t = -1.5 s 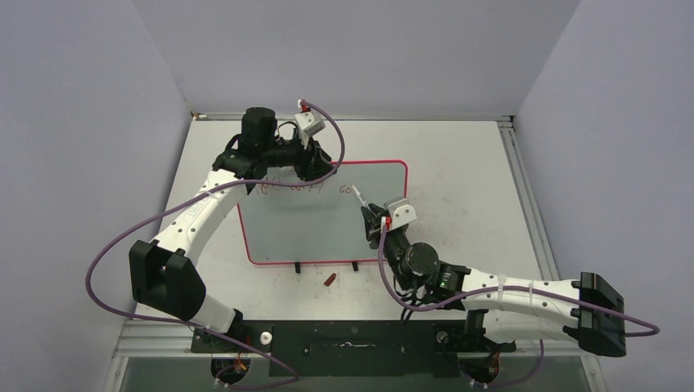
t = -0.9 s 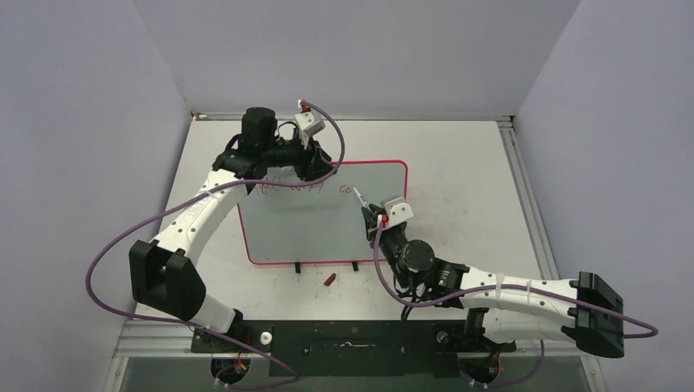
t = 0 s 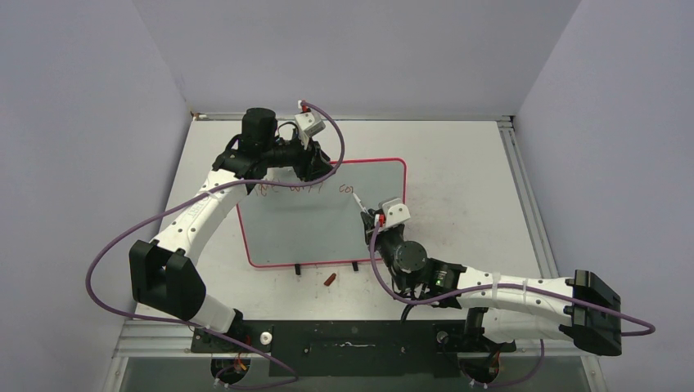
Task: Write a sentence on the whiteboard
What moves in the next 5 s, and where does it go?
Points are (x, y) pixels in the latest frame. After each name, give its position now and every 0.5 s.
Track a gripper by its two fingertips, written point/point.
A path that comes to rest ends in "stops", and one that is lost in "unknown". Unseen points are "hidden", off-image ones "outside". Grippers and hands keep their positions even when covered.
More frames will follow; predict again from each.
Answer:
white marker pen: (363, 210) (365, 209) (367, 208) (369, 208) (369, 210) (372, 202) (374, 195) (371, 200) (371, 211) stops
robot's right gripper: (364, 211)/(369, 209) (365, 206)/(370, 205) (369, 206)/(374, 204) (368, 209)/(373, 208) (369, 212)/(374, 210) (374, 205)/(379, 203) (375, 195)/(380, 193) (373, 199)/(377, 198) (372, 215)/(376, 213) (374, 211)/(378, 209) (371, 209)/(376, 208)

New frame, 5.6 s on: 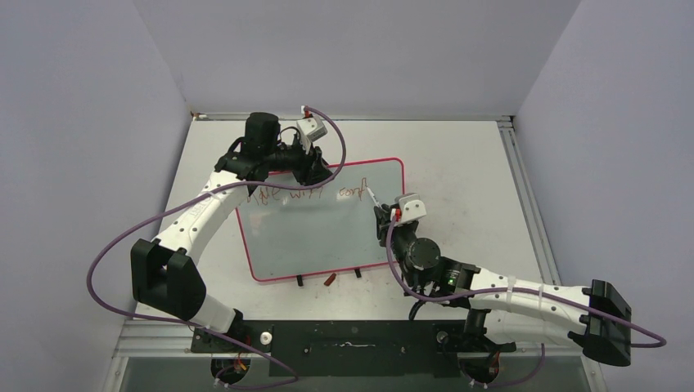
robot's right gripper: (377, 206)/(382, 204) (378, 208)/(383, 207) (379, 211)/(384, 209) (376, 208)/(381, 206) (378, 203)/(383, 202) (378, 201)/(383, 200) (379, 202)/(384, 200) (390, 198)/(394, 196) (386, 201)/(390, 199) stops

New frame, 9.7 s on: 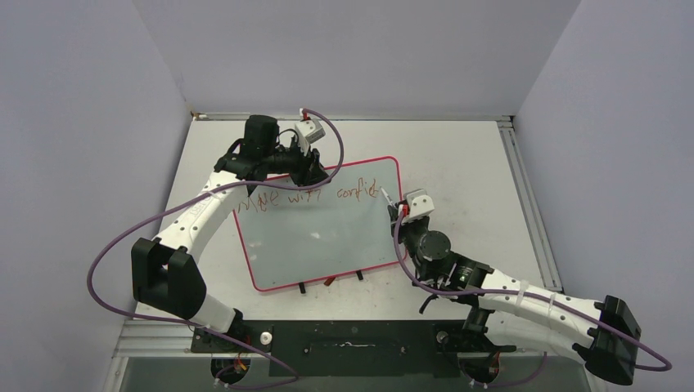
robot's left gripper: (326, 171)/(331, 179) (325, 171)/(330, 179) (326, 171)/(330, 177) (326, 172)/(330, 177) (325, 174)/(328, 179) (326, 174)/(328, 178) (329, 173)/(332, 179) (333, 175)/(336, 180) (333, 178)/(335, 182) (333, 184)/(334, 185) (332, 185)/(333, 186)

